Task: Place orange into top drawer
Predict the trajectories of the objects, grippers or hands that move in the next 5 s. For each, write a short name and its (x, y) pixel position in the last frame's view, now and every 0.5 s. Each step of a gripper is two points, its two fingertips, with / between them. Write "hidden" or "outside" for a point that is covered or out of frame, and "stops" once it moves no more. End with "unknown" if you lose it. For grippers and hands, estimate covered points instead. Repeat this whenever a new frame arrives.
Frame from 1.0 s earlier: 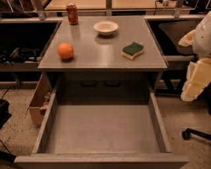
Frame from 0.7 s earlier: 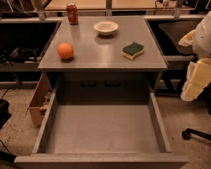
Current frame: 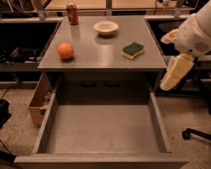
orange: (65, 51) (65, 51) (65, 51) (65, 51) (65, 51) (65, 51) (66, 50) (66, 49) (66, 49) (70, 47) (86, 47)
robot gripper with yellow fingers: (164, 87)/(163, 40) (130, 77)/(130, 39) (107, 74)/(110, 39) (90, 73)/(96, 41) (76, 68)/(85, 40) (67, 63)/(77, 39) (65, 60)/(73, 41) (63, 57)/(69, 43) (62, 56)/(68, 44) (68, 55)/(72, 40) (84, 57)/(88, 38)

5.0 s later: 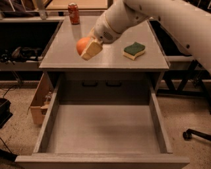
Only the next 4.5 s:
orange: (86, 47) (102, 74) (118, 102) (128, 122) (128, 126) (127, 130) (128, 132) (131, 136) (138, 144) (133, 138)
robot gripper with yellow fingers: (84, 57)/(88, 38) (100, 85)/(103, 66) (115, 113)/(119, 95) (126, 132)/(128, 115) (125, 136)/(128, 119) (125, 140)/(128, 122) (125, 143)/(130, 118) (127, 141)/(132, 108) (132, 133)/(135, 96) (148, 110)/(154, 76)

